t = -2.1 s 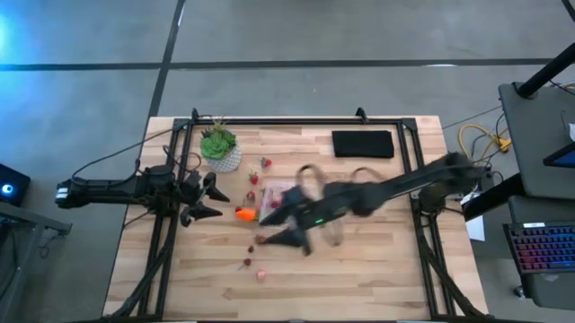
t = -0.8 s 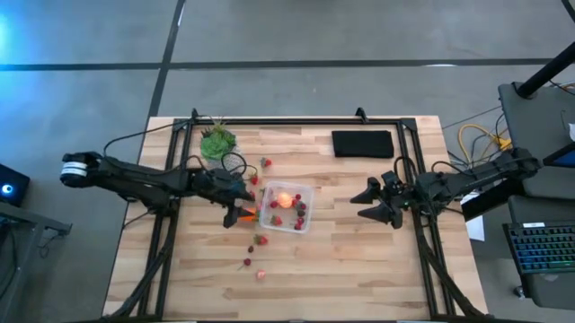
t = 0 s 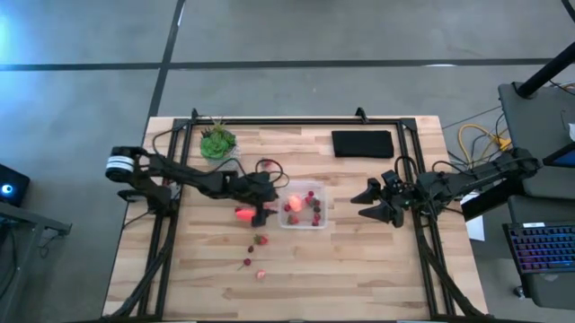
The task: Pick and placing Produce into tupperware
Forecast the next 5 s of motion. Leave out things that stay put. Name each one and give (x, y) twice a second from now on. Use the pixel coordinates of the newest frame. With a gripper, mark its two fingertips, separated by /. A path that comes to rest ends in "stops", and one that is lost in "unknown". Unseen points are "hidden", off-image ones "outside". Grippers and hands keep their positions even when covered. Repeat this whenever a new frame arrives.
robot's left gripper: (281, 199)/(280, 212) (263, 193)/(265, 205) (263, 176)/(264, 188) (274, 168)/(277, 179) (270, 149)/(275, 161) (267, 148)/(270, 161) (263, 146)/(268, 158) (261, 146)/(268, 156) (265, 153)/(272, 163) stops
robot's right gripper: (358, 212)/(350, 201) (358, 213)/(350, 201) (370, 226)/(358, 212) (369, 216)/(359, 204) (364, 215)/(357, 201) stops

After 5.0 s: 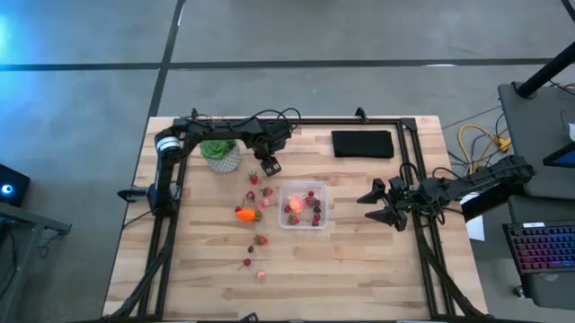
robot's left gripper: (266, 156)/(270, 163) (265, 158)/(268, 164) (262, 162)/(265, 168) (262, 161)/(264, 165) (285, 164)/(286, 168) (286, 160)/(285, 170) (288, 162)/(282, 172) (288, 167)/(283, 176) (286, 163)/(282, 173) (279, 168)/(275, 177) (273, 161)/(271, 171)

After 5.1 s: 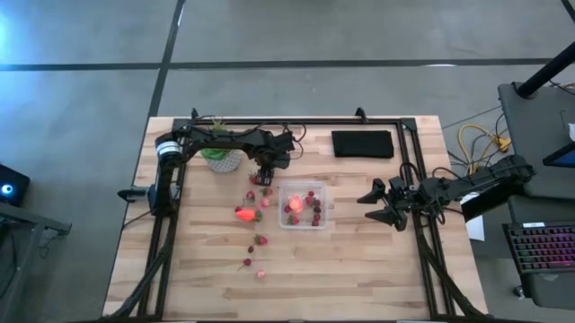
red strawberry: hidden hidden hidden hidden (298, 207) (303, 215) (306, 221) stops
robot's left gripper: (272, 162)/(271, 172) (274, 161)/(272, 171) (272, 164)/(271, 170) (277, 167)/(277, 173) (298, 194)/(296, 201) (300, 190)/(298, 204) (268, 180)/(267, 195) (272, 179)/(272, 194) (270, 182)/(269, 196) stops

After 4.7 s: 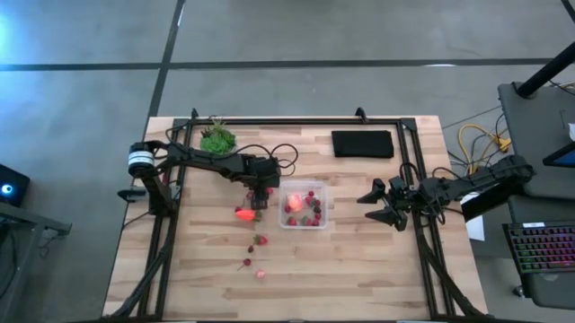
red strawberry: (267, 191) (276, 191) (286, 192) (299, 216) stops
robot's left gripper: (270, 184)/(270, 194) (269, 185)/(269, 192) (281, 182)/(281, 190) (296, 192)/(295, 206) (249, 162)/(257, 172) (250, 170)/(259, 177) (256, 174)/(262, 183) (257, 175)/(252, 186) (261, 176)/(255, 186) (259, 174)/(252, 184) (257, 173)/(254, 177)

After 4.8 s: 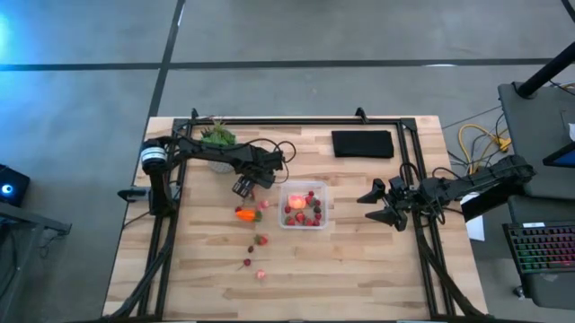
pink strawberry: (264, 203) hidden hidden hidden hidden hidden hidden hidden hidden hidden (302, 204)
robot's left gripper: (258, 172)/(254, 179) (260, 171)/(258, 175) (283, 184)/(280, 189) (296, 191)/(293, 202) (261, 193)/(255, 207) (267, 193)/(265, 205) (269, 196)/(269, 207) (267, 198)/(267, 209) (268, 200)/(268, 207) (275, 190)/(276, 194) (296, 187)/(296, 200)

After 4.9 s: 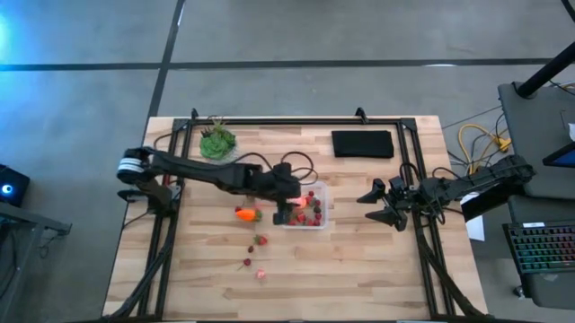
pink strawberry: (301, 203) (308, 209) (315, 215) (319, 219) stops
red strawberry: (251, 196) hidden hidden hidden hidden hidden hidden (270, 196) hidden hidden hidden
robot's left gripper: (300, 192)/(300, 203) (254, 182)/(251, 196) (255, 190)/(251, 200) (255, 189)/(251, 199) (257, 190)/(254, 196) (262, 188)/(259, 195) (265, 189)/(263, 195) (268, 183)/(266, 191) (266, 187)/(265, 199) (270, 191)/(272, 203) (273, 193)/(276, 204)

